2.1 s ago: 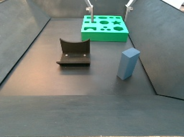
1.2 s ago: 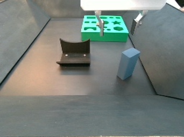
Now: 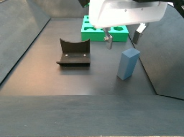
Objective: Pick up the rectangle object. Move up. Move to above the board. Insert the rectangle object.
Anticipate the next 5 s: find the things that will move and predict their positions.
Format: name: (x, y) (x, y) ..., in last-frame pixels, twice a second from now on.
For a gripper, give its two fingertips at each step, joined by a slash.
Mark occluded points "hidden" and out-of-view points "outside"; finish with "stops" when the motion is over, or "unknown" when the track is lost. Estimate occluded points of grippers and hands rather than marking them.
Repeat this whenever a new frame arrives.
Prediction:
blue rectangular block: (128, 63) (128, 63) (128, 63) (129, 64) (131, 65) (130, 64) (132, 57) (136, 50) (146, 36) (155, 18) (156, 5)
gripper: (110, 48)/(133, 43) (115, 53)/(136, 47) (119, 60)/(137, 53) (123, 63)/(133, 58) (126, 64)/(133, 60) (124, 64)/(132, 61) (126, 56)/(134, 53) (131, 48)/(140, 44) (139, 34)/(149, 30) (150, 9)/(162, 7) outside

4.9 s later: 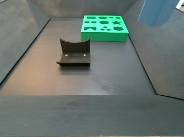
blue rectangular block: (160, 6) (140, 1) hidden hidden hidden hidden hidden hidden (99, 0) (97, 1) (95, 2)

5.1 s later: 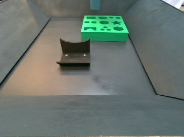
blue rectangular block: (95, 2) (94, 3) (91, 5) (90, 6) (91, 7) stops
gripper: outside outside (88, 2)/(94, 2) (86, 6)/(93, 5) stops

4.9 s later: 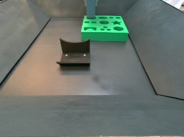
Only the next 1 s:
blue rectangular block: (91, 7) (91, 12) (94, 15)
green board with shaped holes: (105, 28) (105, 28) (108, 27)
gripper: (87, 5)/(94, 5) (88, 9)/(94, 10) (90, 12)/(96, 12)

